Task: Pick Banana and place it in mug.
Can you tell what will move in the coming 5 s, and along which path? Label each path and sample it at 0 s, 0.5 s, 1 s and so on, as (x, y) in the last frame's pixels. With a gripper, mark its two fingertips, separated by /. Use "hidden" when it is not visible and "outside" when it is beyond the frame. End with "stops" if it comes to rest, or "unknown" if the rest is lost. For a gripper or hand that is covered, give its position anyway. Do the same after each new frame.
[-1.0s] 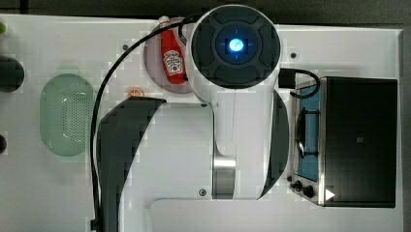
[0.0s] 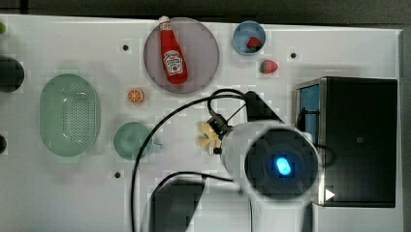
yellow peeled banana: (211, 137) (211, 137) (211, 137) (211, 137) (211, 137) (216, 134) (226, 131) hidden hidden hidden hidden
gripper: (250, 160)/(222, 129) (238, 152)/(212, 137) (235, 142)/(207, 138) (232, 146)/(207, 143) (224, 141)/(210, 141) (228, 152)/(217, 151) (241, 137)/(227, 135) (216, 151)/(201, 149) (135, 170)/(121, 168) (120, 155)/(106, 151) (141, 151)/(123, 144)

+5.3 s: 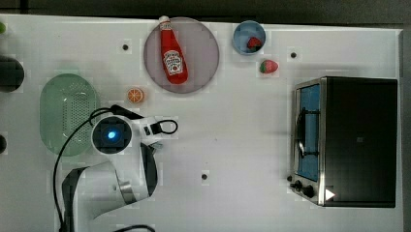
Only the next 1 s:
gripper: (145, 149)/(119, 137) (140, 147)/(110, 133) (178, 165)/(142, 137)

